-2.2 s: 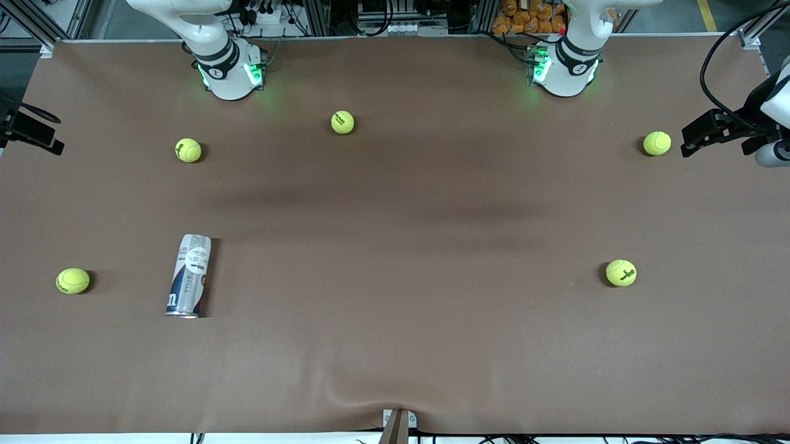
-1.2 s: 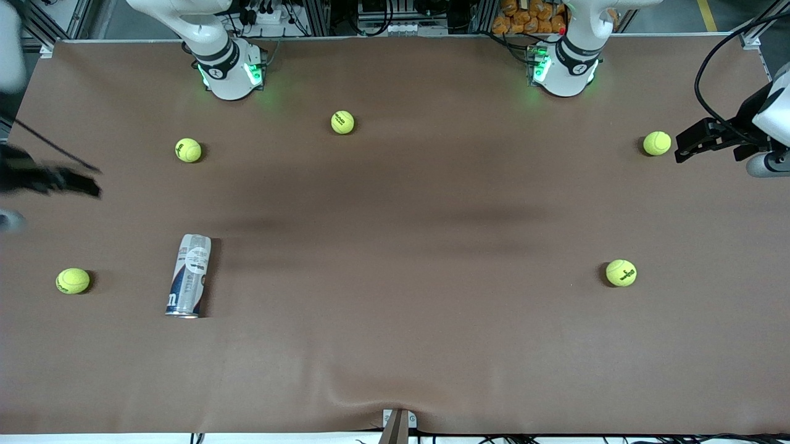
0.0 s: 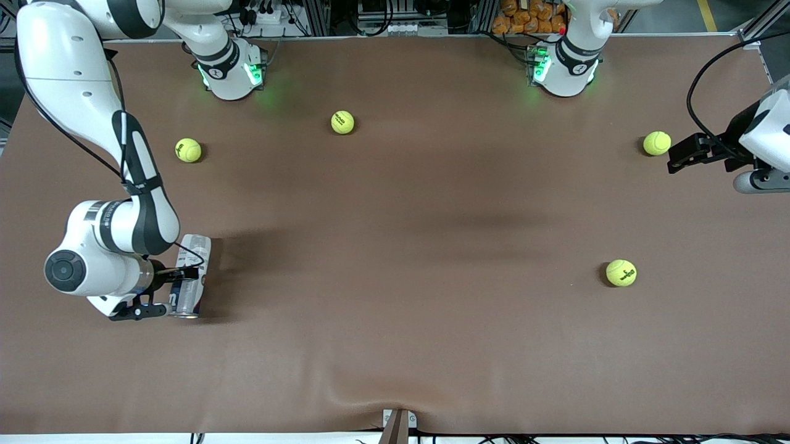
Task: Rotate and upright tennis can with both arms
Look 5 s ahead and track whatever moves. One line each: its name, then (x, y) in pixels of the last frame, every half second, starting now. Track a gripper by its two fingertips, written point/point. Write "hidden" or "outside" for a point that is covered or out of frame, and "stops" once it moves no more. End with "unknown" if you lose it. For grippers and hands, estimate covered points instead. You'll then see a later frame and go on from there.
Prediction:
white and blue tennis can: (189, 276) (192, 276) (242, 278) (292, 280) (338, 270) (379, 249) (387, 249) (393, 252) (394, 250) (394, 246) (393, 231)
robot's left gripper: (671, 169)/(724, 167) (671, 170)/(723, 167) (671, 170)/(723, 167) (670, 170)/(723, 167) (668, 171)/(719, 169) (635, 183)/(680, 183) (603, 197)/(642, 197) (567, 212)/(599, 212) (498, 229)/(527, 229) (443, 248)/(462, 238) (430, 246)/(441, 236)
robot's right gripper: (160, 279)/(194, 276) (173, 276)/(204, 273) (177, 289)/(198, 283) (245, 304)/(262, 289) (345, 270)/(354, 249) (380, 261)/(381, 240) (388, 259)/(387, 238) (395, 266)/(392, 237) (396, 264)/(394, 234) (362, 272)/(367, 238) (264, 304)/(283, 270)

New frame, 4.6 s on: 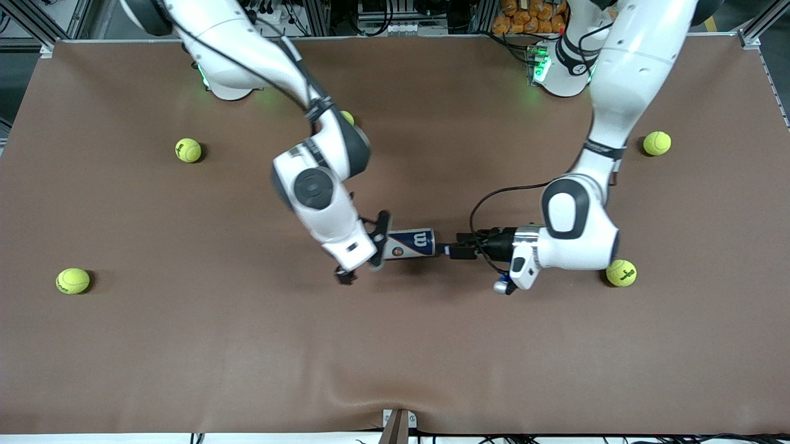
white and blue tennis can: (394, 245) (392, 229) (391, 215) (390, 211) (391, 220) (391, 221) (389, 219) (394, 214) (402, 209) (407, 206) (411, 205)
robot's left gripper: (437, 248)/(455, 237) (430, 245)/(441, 235) (419, 233)/(428, 225) (425, 230)/(434, 221) (424, 225)/(430, 217) (416, 225)/(417, 224) (414, 228)/(415, 227) (396, 216)/(398, 215) (391, 197)/(393, 197) (382, 194)/(397, 196) (377, 189)/(415, 192)
robot's right gripper: (351, 278)/(359, 243) (245, 308)/(267, 274) (134, 283)/(170, 252) (72, 209)/(117, 192) (40, 158)/(87, 156) (22, 141)/(72, 142) (11, 135)/(64, 137) (4, 134)/(57, 138) stops

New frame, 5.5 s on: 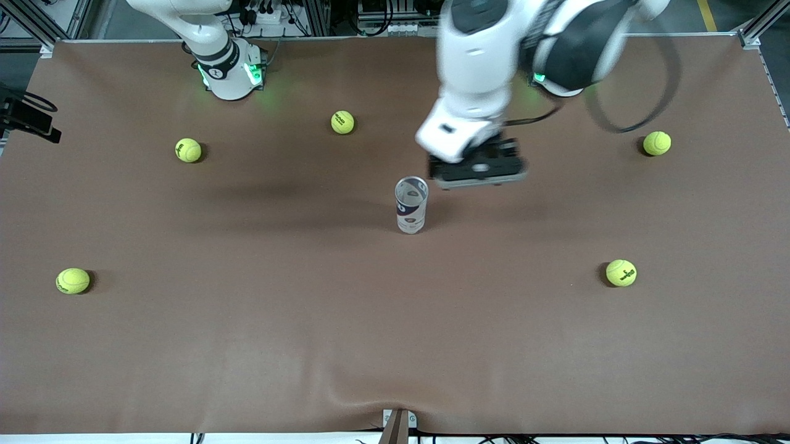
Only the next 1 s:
robot's left gripper: (449, 186)/(496, 181) (580, 182)/(634, 172) (648, 163)/(701, 158)

